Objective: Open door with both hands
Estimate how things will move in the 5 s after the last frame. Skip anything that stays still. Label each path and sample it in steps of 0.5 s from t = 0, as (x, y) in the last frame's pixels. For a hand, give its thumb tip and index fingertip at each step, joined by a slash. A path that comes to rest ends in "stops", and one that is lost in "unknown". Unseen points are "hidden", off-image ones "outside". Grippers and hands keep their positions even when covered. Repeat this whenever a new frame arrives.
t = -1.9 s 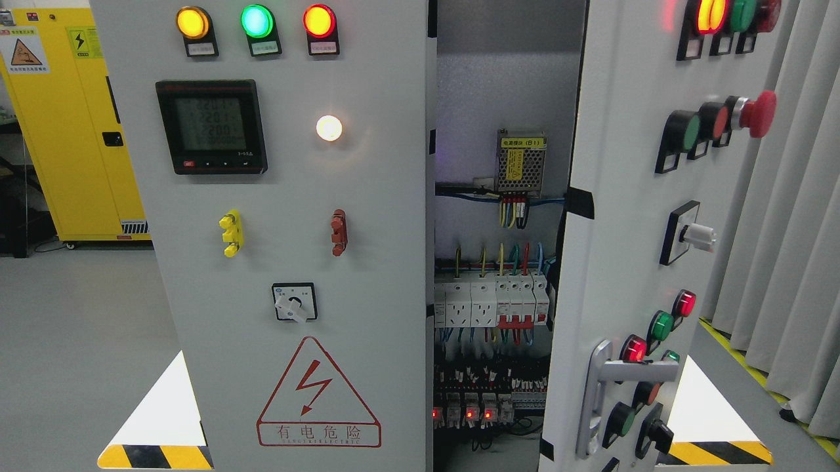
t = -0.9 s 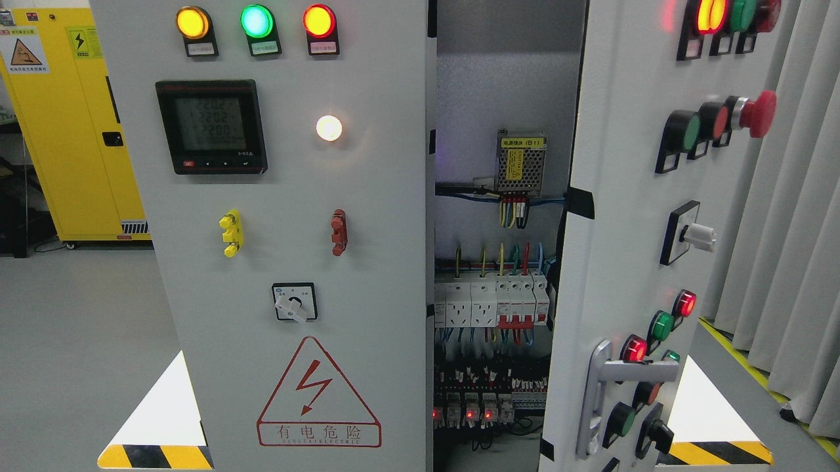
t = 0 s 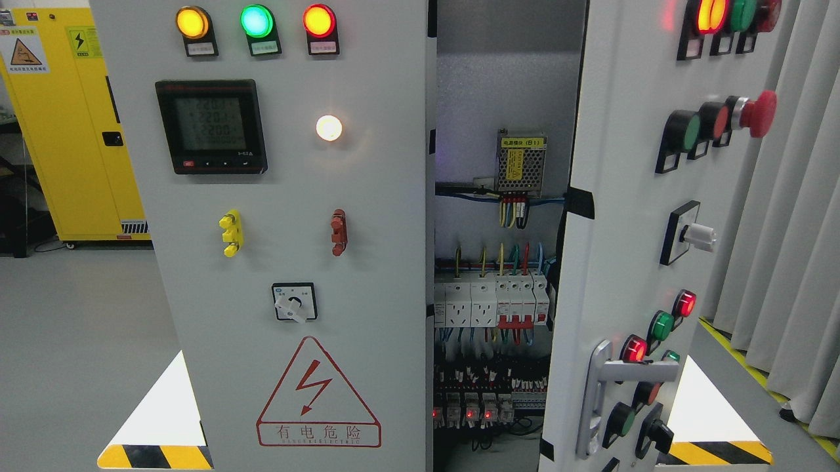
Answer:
grey cabinet door with push buttons and handle: (660, 231) (660, 231) (660, 231) (660, 231) (660, 231) (660, 231) (660, 231) (660, 231) (669, 232) (702, 236) (737, 239)
left robot hand: outside outside outside (269, 446)/(361, 391) (296, 379)/(390, 335) (342, 267)/(440, 241) (404, 217)/(499, 202) (483, 199)/(561, 190) (548, 198)/(613, 191) (599, 204)/(669, 197) (666, 205)/(736, 199)

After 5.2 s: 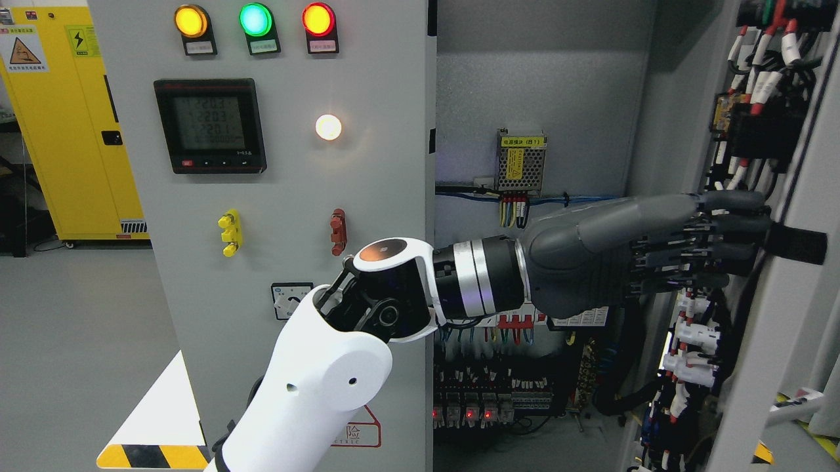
grey cabinet door with push buttons and handle: (752, 240) (766, 240) (774, 241) stops
left robot hand: (694, 206)/(764, 201) (761, 216)/(823, 208) (827, 226)/(839, 215) (832, 240)/(839, 227) (838, 254)/(839, 239) (785, 261)/(804, 245) (691, 262)/(745, 248) (577, 349)/(625, 320) outside outside outside

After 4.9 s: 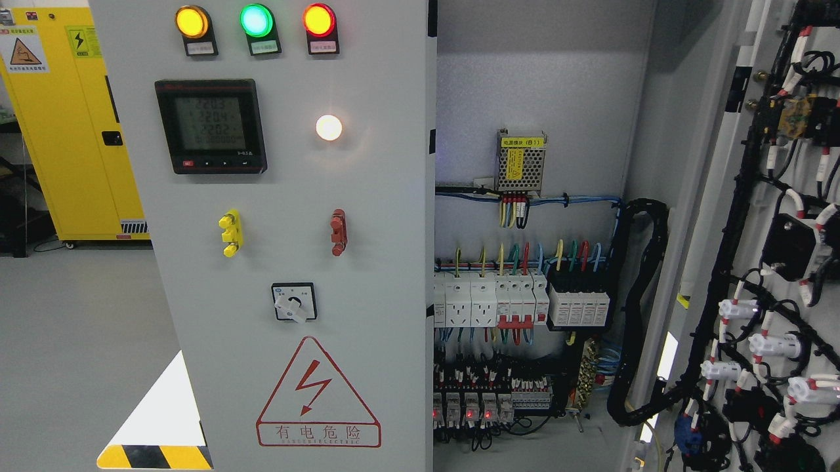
right robot hand: outside outside outside outside outside outside outside (538, 471)/(559, 460) (517, 432)/(540, 364) (499, 397)/(521, 331) (480, 362)/(502, 299)

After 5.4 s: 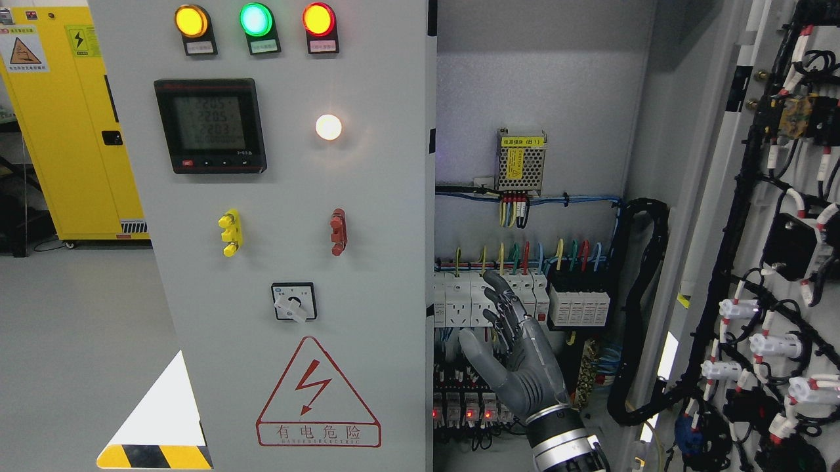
right robot hand: (465, 333)/(487, 273) (445, 316)/(466, 260) (435, 300)/(450, 248) (429, 288)/(438, 239) (427, 282)/(432, 235) (427, 278)/(426, 232) (429, 277)/(420, 234) (432, 272)/(414, 229) (433, 270)/(411, 228) (432, 273)/(407, 230) (434, 275)/(406, 232)

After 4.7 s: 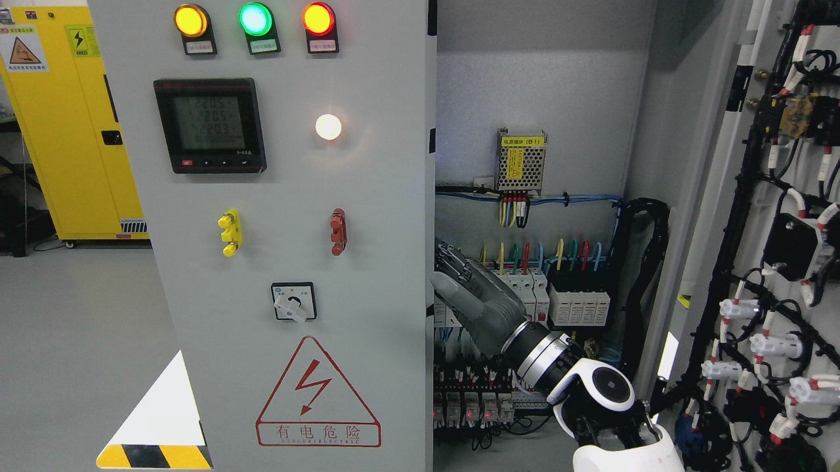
grey cabinet door with meter and warning sign: (286, 228) (283, 228) (258, 230) (177, 242) (82, 257) stops
right robot hand: (432, 275)/(406, 232) (435, 275)/(406, 232) (437, 275)/(402, 231) (435, 288)/(396, 242) (425, 321)/(383, 273) (369, 405)/(324, 349) (298, 464)/(248, 424) (262, 471)/(210, 468) outside outside outside

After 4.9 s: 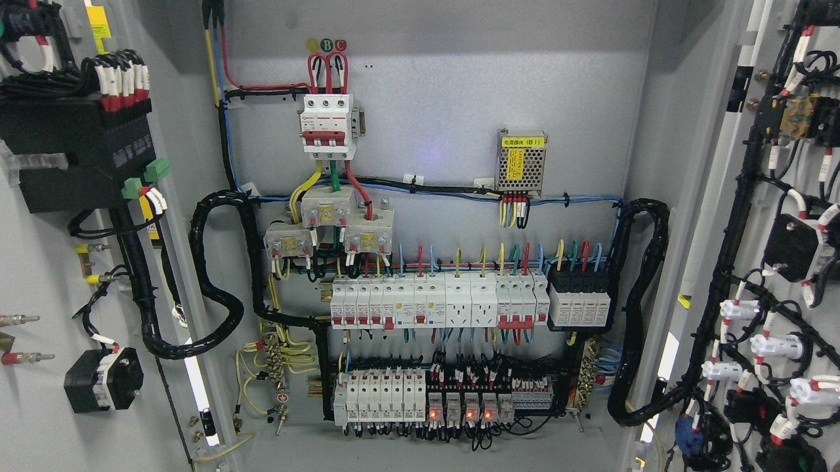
right robot hand: outside outside outside (236, 471)/(193, 454) (390, 471)/(381, 451) (503, 471)/(507, 459) (573, 471)/(580, 453) (625, 471)/(631, 450) (660, 471)/(664, 439) (687, 471)/(692, 426) (710, 471)/(716, 422)

